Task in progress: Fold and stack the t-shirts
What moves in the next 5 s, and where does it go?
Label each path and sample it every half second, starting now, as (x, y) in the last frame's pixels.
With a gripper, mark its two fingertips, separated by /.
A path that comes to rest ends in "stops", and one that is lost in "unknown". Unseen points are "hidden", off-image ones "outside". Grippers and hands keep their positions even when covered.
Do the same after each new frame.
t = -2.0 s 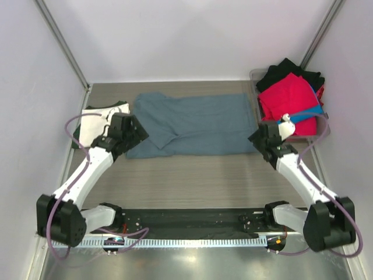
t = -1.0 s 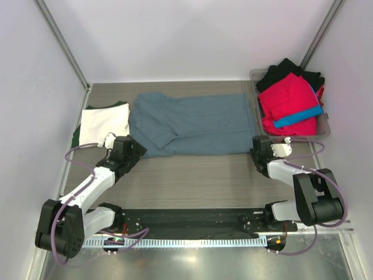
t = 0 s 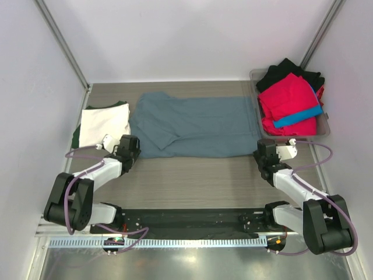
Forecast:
blue-grey t-shirt: (194, 127) (195, 128) (194, 124) (193, 141) (193, 141) (193, 143) (192, 148) stops
robot's left gripper: (130, 158)/(135, 151) (129, 150)/(129, 150) (121, 132)/(121, 132) (122, 164)/(123, 163) (123, 134)/(123, 134) (119, 169)/(119, 168) (113, 185)/(123, 169) (119, 147)/(136, 135) (135, 123)/(153, 115) (141, 108)/(158, 104) (146, 113)/(154, 112)
robot's right gripper: (259, 151)/(259, 151) (261, 156)/(261, 156) (264, 140)/(264, 140) (263, 169)/(263, 169) (263, 166)/(263, 166) (264, 168)/(264, 168) (263, 171)/(268, 179) (263, 137)/(275, 145) (237, 113)/(248, 115) (231, 111)/(242, 112) (235, 111)/(246, 112)

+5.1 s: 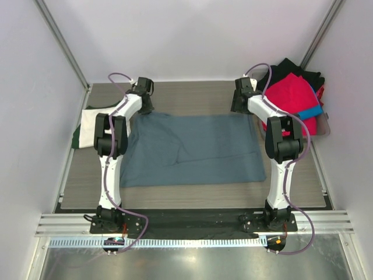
blue-grey t-shirt: (191, 149) (189, 148) (189, 148) (189, 148) (190, 148) (190, 150) (190, 155) (190, 159) stops
robot's left gripper: (147, 113)/(147, 113) (139, 115)/(139, 115) (142, 115)/(142, 115) (143, 115)/(143, 115) (144, 111)/(144, 111) (138, 120)/(138, 120) (138, 128)/(139, 128) (134, 144)/(138, 143) (128, 152)/(145, 144) (119, 154)/(133, 141) (124, 144)/(135, 134)
robot's right gripper: (236, 111)/(247, 113) (236, 108)/(246, 109) (239, 108)/(240, 108) (244, 109)/(244, 109) (247, 107)/(247, 107) (251, 113)/(251, 113) (254, 125)/(254, 125) (256, 136)/(259, 138) (237, 134)/(247, 137) (173, 137)/(181, 135) (171, 141)/(176, 140)

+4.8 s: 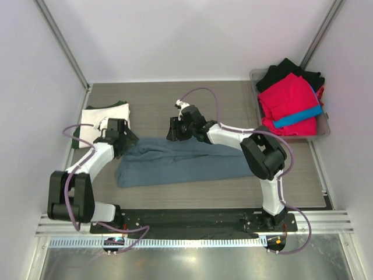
robot's left gripper: (123, 152)/(135, 140) (125, 143)/(130, 138) (117, 139)/(117, 139) (119, 140)/(120, 139) (131, 141)/(134, 138) (133, 139)/(136, 136) (133, 139)/(136, 136) (130, 137)/(134, 134) (133, 145)/(136, 143) (130, 145)/(133, 143) (129, 145)/(131, 143)
robot's right gripper: (168, 138)/(175, 137) (179, 135)/(182, 135) (181, 134)/(185, 133) (154, 142)/(161, 139) (152, 148)/(154, 147) (166, 158)/(166, 158) (174, 186)/(179, 183) (156, 156)/(164, 153) (156, 143)/(161, 142) (158, 147)/(161, 147) (155, 152)/(155, 152)

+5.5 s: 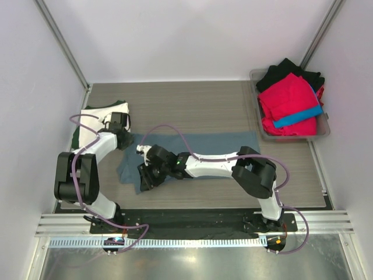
blue-grey t-shirt: (189, 159) (189, 159) (189, 159) (189, 159) (189, 161) (187, 159) (186, 157) (186, 157) (186, 157) (190, 146) (190, 142)
robot's left gripper: (127, 145)/(129, 144) (126, 149)/(130, 146) (129, 168)/(141, 157) (143, 164)/(154, 157) (153, 144)/(164, 139) (181, 111)/(193, 108) (168, 105)/(185, 101) (157, 129)/(173, 125) (158, 128)/(171, 124) (162, 114)/(168, 111) (151, 124)/(167, 116)
robot's right gripper: (142, 188)/(147, 185) (163, 171)/(169, 169) (229, 157)/(229, 157) (234, 163)/(234, 163) (213, 182)/(213, 182) (171, 187)/(176, 185) (210, 142)/(219, 144) (205, 121)/(214, 124) (206, 114)/(209, 115) (207, 103)/(207, 103) (208, 106)/(215, 109)

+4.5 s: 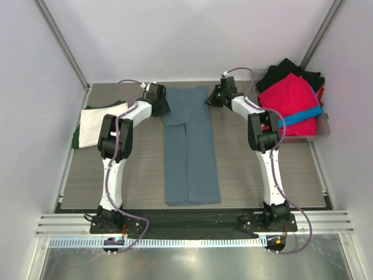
blue-grey t-shirt: (190, 145) (190, 142) (190, 142) (190, 142) (190, 142) (188, 142) (188, 142) (188, 138) (186, 127) (187, 123) (187, 121)
robot's left gripper: (162, 114)/(168, 111) (151, 124)/(167, 116) (157, 161)/(173, 157) (164, 197)/(175, 195) (166, 196)/(171, 195) (165, 195)/(168, 195) (164, 196)/(170, 195) (167, 193)/(167, 193) (162, 160)/(163, 160) (164, 135)/(164, 135) (160, 124)/(174, 115)
robot's right gripper: (207, 103)/(207, 103) (208, 106)/(215, 109) (209, 150)/(216, 151) (217, 189)/(223, 190) (219, 194)/(219, 195) (214, 194)/(215, 194) (215, 193)/(216, 193) (218, 190)/(218, 190) (213, 151)/(214, 151) (211, 129)/(212, 129) (207, 116)/(218, 119)

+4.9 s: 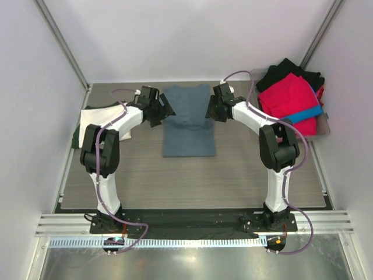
blue-grey t-shirt: (187, 121) (187, 121) (187, 121) (187, 121) (187, 121) (187, 121) (187, 121) (187, 124) (187, 135) stops
robot's left gripper: (162, 122)/(175, 114) (157, 140)/(171, 132) (157, 155)/(169, 149) (162, 154)/(169, 150) (165, 155)/(169, 152) (163, 157)/(168, 154) (165, 156)/(169, 154) (164, 158)/(164, 158) (161, 163)/(161, 163) (162, 155)/(162, 155) (161, 134)/(161, 134)
robot's right gripper: (207, 117)/(216, 119) (211, 134)/(221, 136) (211, 151)/(218, 153) (212, 153)/(215, 154) (212, 154)/(213, 154) (212, 154)/(213, 154) (211, 155)/(212, 155) (212, 156)/(212, 156) (217, 159)/(217, 159) (221, 146)/(221, 146) (218, 126)/(218, 126)

